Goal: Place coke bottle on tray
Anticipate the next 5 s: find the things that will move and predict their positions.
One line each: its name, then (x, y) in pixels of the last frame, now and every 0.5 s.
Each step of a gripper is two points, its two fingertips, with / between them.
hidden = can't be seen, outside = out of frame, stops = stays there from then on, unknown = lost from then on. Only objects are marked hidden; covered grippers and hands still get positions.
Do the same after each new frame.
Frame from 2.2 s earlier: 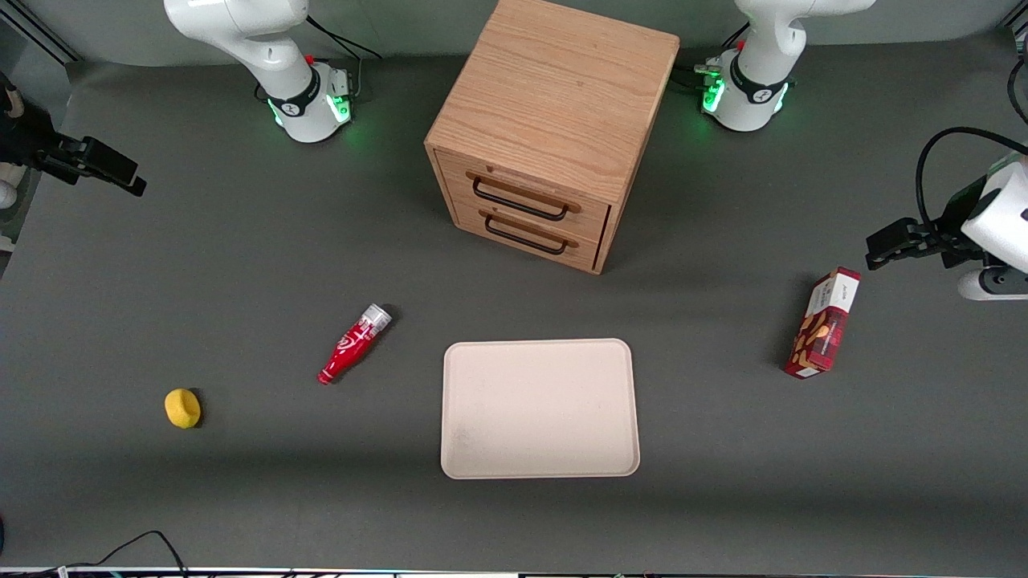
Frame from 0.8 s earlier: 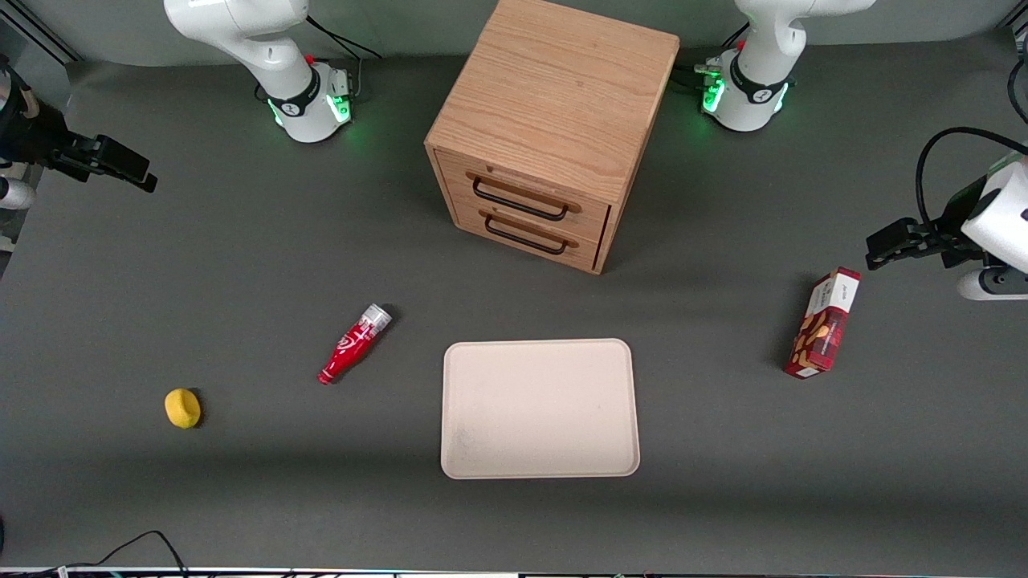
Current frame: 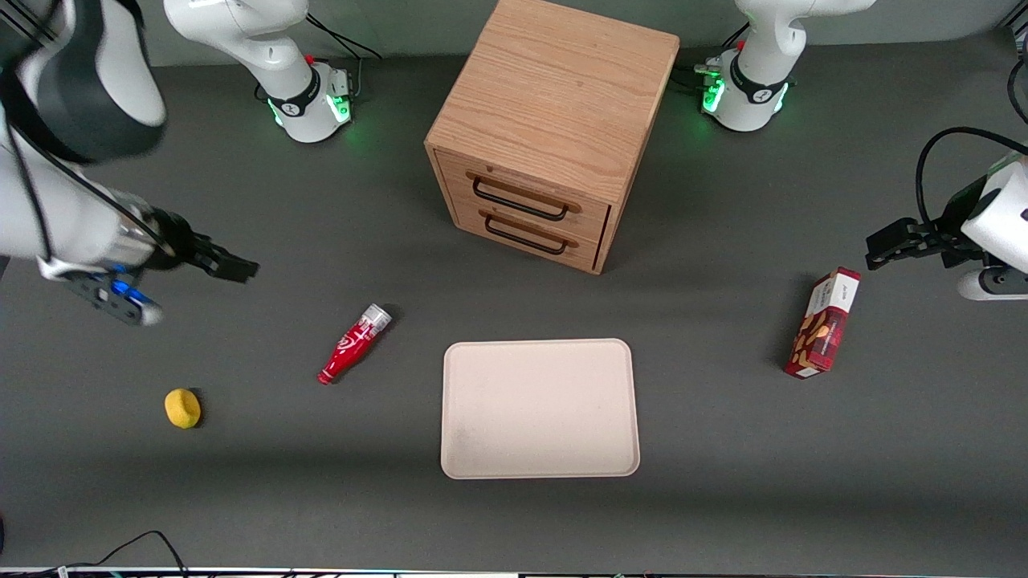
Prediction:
red coke bottle: (355, 342) (355, 342) (355, 342) (355, 342) (355, 342) (355, 342) (355, 342) (360, 344) (353, 340) (344, 336) (381, 344)
gripper: (212, 245)/(256, 271) (293, 298)/(330, 327) (318, 314)/(350, 341) (331, 326)/(360, 353) (339, 329)/(367, 356) (345, 330)/(373, 355) (345, 330)/(373, 356) (357, 335)/(373, 349) (360, 333)/(377, 348) (332, 323)/(354, 339) (388, 328)/(414, 339)

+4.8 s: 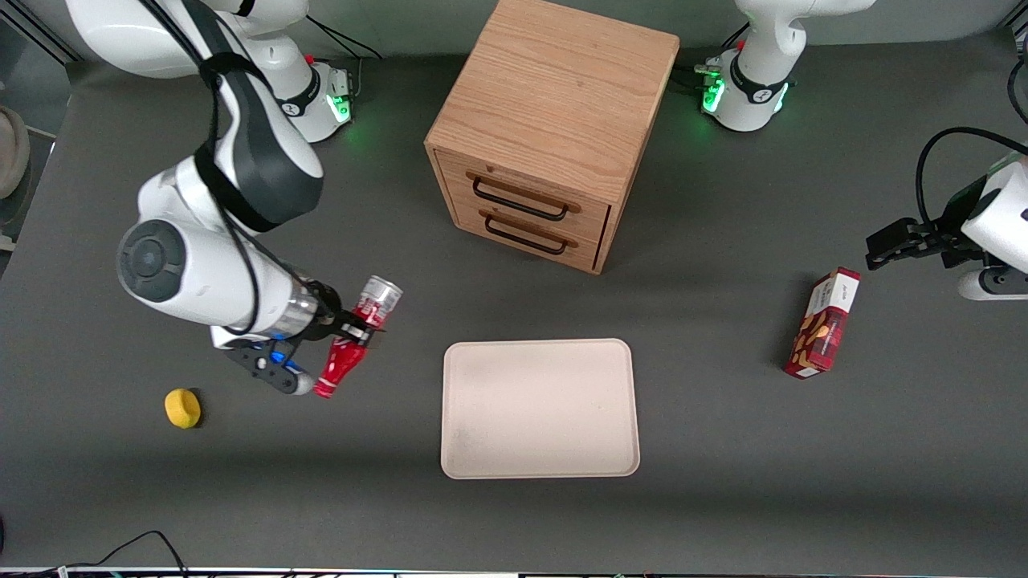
red coke bottle: (358, 334) (425, 363) (452, 381) (458, 383) (465, 385) stops
gripper: (357, 322)/(382, 335) (419, 355)/(445, 362) (443, 375)/(468, 375) (461, 383)/(486, 380) (462, 385)/(486, 382) (457, 385)/(481, 382) (454, 385)/(482, 382) (444, 387)/(486, 381) stops

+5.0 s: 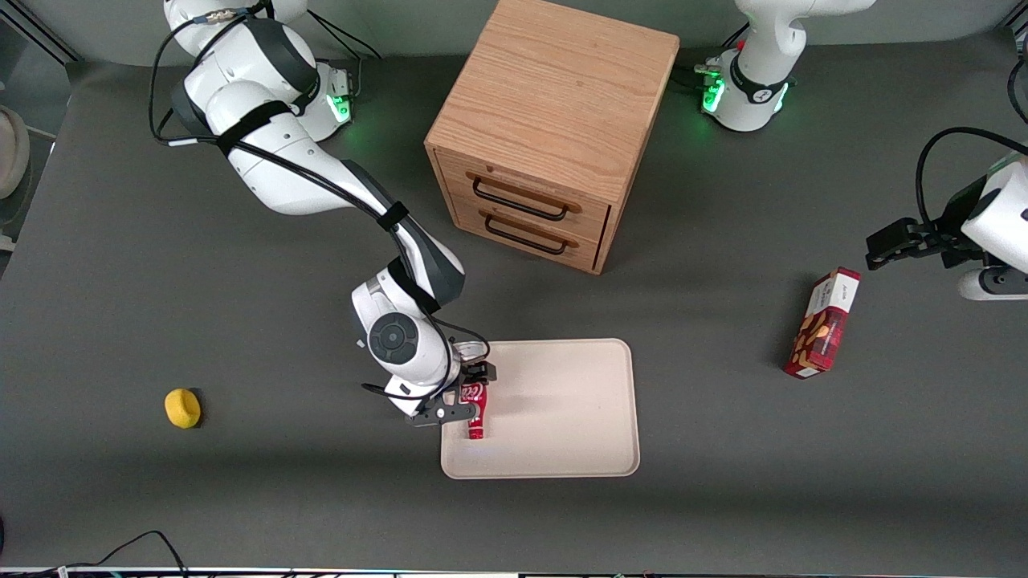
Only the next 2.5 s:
gripper: (444, 387)/(487, 381) (444, 392)/(487, 386) (383, 381)/(432, 378) (226, 297)/(289, 298) (116, 166)/(182, 174) (118, 156)/(174, 167)

